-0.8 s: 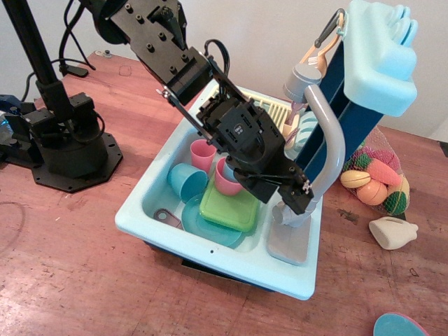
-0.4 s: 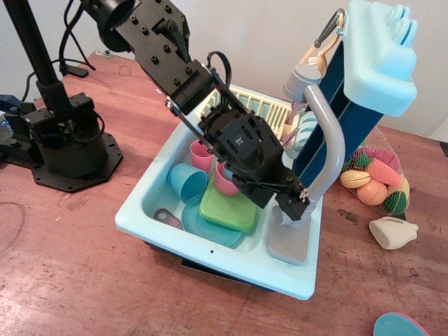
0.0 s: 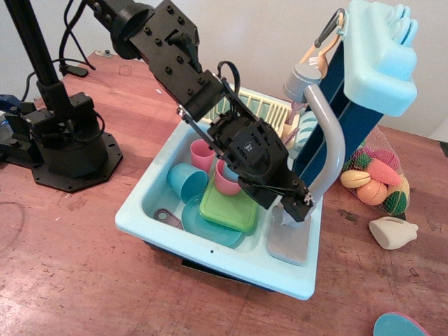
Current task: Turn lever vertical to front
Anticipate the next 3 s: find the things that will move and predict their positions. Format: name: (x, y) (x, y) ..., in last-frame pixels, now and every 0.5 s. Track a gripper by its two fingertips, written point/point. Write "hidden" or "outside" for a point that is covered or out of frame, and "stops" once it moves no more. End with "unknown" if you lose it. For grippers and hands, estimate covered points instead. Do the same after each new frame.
black robot gripper: (300, 221)/(268, 209) (289, 208)/(259, 198) (266, 181)/(237, 174) (272, 190)/(244, 178) (264, 192)/(237, 181) stops

